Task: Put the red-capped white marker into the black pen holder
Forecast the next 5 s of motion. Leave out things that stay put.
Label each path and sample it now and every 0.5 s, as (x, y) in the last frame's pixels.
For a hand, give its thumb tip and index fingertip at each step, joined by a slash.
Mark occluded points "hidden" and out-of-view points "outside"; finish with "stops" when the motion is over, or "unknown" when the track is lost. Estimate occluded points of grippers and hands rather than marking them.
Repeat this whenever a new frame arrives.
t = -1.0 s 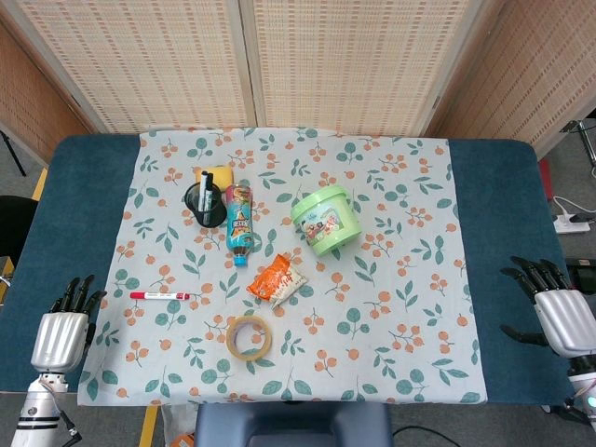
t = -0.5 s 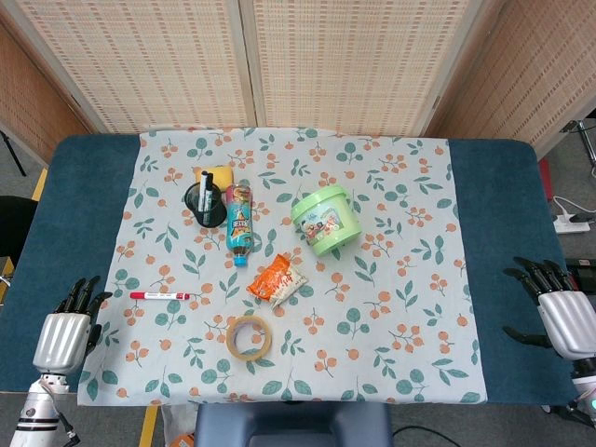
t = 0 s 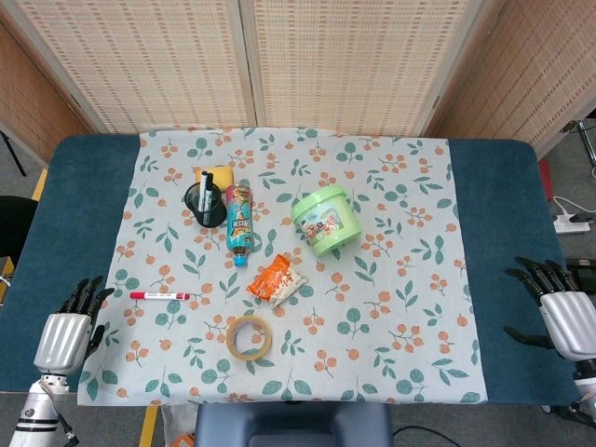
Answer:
red-capped white marker: (159, 296) (159, 296) (159, 296) (159, 296) (159, 298) (156, 295) (149, 284) (142, 241) (170, 196) (206, 180) (215, 182)
left robot hand: (102, 326)/(114, 290) (127, 327)/(139, 286) (158, 314)/(173, 284) (176, 305)/(188, 289) (177, 302)/(184, 294) (175, 297)/(179, 292) (167, 286)/(170, 279) (158, 240)/(161, 233) (184, 193)/(185, 183) (217, 176)/(216, 164) (221, 176)/(219, 165)
right robot hand: (504, 328)/(506, 271) (507, 329)/(509, 271) (509, 328)/(511, 271) (511, 326)/(514, 269) (513, 325)/(515, 268) (513, 324)/(516, 268) (513, 324)/(516, 268) (518, 322)/(521, 266) (527, 318)/(534, 262) (531, 315)/(541, 260) (529, 314)/(539, 260)

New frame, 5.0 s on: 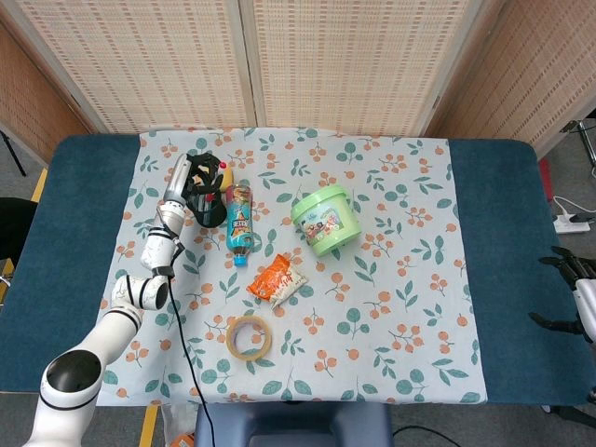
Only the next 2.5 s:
red-capped white marker: (215, 182) (201, 182) (213, 199) stops
left robot hand: (221, 176)/(219, 165) (210, 175)/(205, 168) (204, 170)/(208, 154) (140, 170)/(145, 150) (80, 287)/(88, 262) (72, 329)/(80, 304)
right robot hand: (529, 314)/(539, 260) (525, 315)/(534, 261) (525, 315)/(534, 261) (514, 321)/(519, 265) (505, 335)/(506, 278) (504, 343)/(506, 284)

